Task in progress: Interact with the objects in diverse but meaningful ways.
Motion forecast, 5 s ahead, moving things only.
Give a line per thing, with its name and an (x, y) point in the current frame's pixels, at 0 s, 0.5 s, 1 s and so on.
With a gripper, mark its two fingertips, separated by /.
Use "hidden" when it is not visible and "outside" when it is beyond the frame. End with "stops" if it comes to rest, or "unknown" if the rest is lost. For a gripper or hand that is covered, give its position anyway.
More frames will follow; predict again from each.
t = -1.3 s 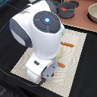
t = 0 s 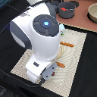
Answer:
reddish-brown toy sausage: (45, 71) (48, 68) (51, 65) (53, 59) (58, 46) (62, 32) (62, 24) (59, 20) (55, 17) (54, 11) (54, 4)
gripper: (45, 69)/(47, 66) (46, 70)/(47, 67) (48, 69)/(50, 66) (51, 56)/(54, 53) (56, 43)/(58, 40) (60, 31)/(62, 28) (61, 22)/(62, 20) (58, 19)/(58, 17) (55, 18)/(55, 16) (53, 11)/(54, 10) outside

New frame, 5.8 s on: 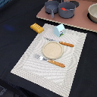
reddish-brown toy sausage: hidden hidden hidden hidden hidden (53, 3) (53, 8) stops
gripper: outside outside outside outside outside outside (56, 1)/outside (56, 2)/outside (53, 1)/outside (47, 2)/outside (43, 7)/(50, 2)

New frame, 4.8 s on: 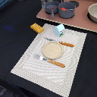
gripper: (44, 5)/outside (40, 11)/(48, 6) (35, 17)/(45, 12) (34, 21)/(44, 17) (33, 24)/(43, 20) (31, 26)/(40, 22) (31, 27)/(40, 23) (32, 27)/(42, 23) (32, 29)/(42, 24) (33, 30)/(42, 26) (35, 30)/(40, 27)

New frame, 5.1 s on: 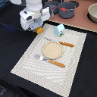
yellow toy bread loaf: (37, 28) (38, 24) (41, 18) (45, 16) (48, 19) (51, 25) (54, 33) (54, 39) (52, 44) (52, 48) (53, 50)
gripper: (35, 30)/(40, 27) (35, 25)/(41, 23) (38, 19)/(44, 16) (42, 17)/(48, 13) (45, 20)/(52, 16) (47, 26)/(55, 22) (50, 35)/(58, 31) (51, 40)/(58, 36) (48, 45)/(55, 41) (48, 49)/(55, 46) (49, 52)/(60, 48)

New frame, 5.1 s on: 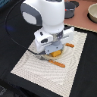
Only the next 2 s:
gripper: (49, 52)/(61, 48) (52, 48)/(66, 44) (53, 35)/(69, 31) (54, 29)/(70, 23) (56, 32)/(62, 22)

